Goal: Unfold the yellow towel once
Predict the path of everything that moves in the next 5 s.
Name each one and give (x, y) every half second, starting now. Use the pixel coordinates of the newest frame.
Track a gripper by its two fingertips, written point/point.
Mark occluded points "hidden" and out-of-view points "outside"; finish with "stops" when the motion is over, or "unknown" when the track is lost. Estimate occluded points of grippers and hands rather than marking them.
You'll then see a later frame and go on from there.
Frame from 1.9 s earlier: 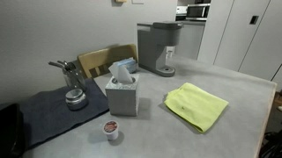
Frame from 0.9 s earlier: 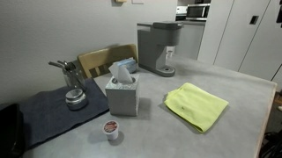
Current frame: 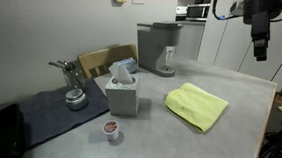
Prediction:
gripper: (260, 60)/(260, 57) (243, 65)/(233, 65) (240, 67)/(229, 68) (228, 70)/(215, 73) (229, 108)/(209, 126) (229, 101)/(210, 118) (227, 70)/(217, 81) (225, 71)/(216, 82) (225, 70)/(216, 81) (220, 63)/(214, 74) (197, 75)/(193, 84)

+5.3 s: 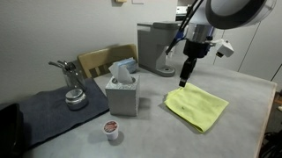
yellow towel: (197, 106) (197, 106) (197, 106) (197, 106) (197, 106) (197, 106) (195, 108) (189, 113) (185, 115) (187, 111) (189, 108)
gripper: (186, 77)/(182, 86) (188, 84)/(181, 95) (193, 89)/(183, 103) (192, 101)/(182, 116) (188, 106)/(179, 119) (185, 111)/(181, 117) (181, 116)/(181, 116) (173, 121)/(172, 121) (165, 119)/(164, 120) (169, 105)/(169, 106) (191, 93)/(191, 93)

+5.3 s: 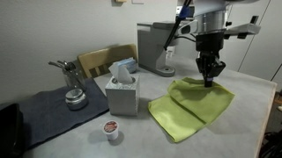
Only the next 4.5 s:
yellow towel: (190, 106) (194, 104) (197, 103) (195, 103) (194, 104) (192, 106) stops
gripper: (206, 86)/(207, 87) (221, 82)/(221, 82) (225, 80)/(225, 80) (219, 79)/(220, 80) (216, 76)/(217, 77) (217, 76)/(221, 79) (220, 69)/(225, 78) (235, 60)/(235, 72) (236, 59)/(236, 71) unknown

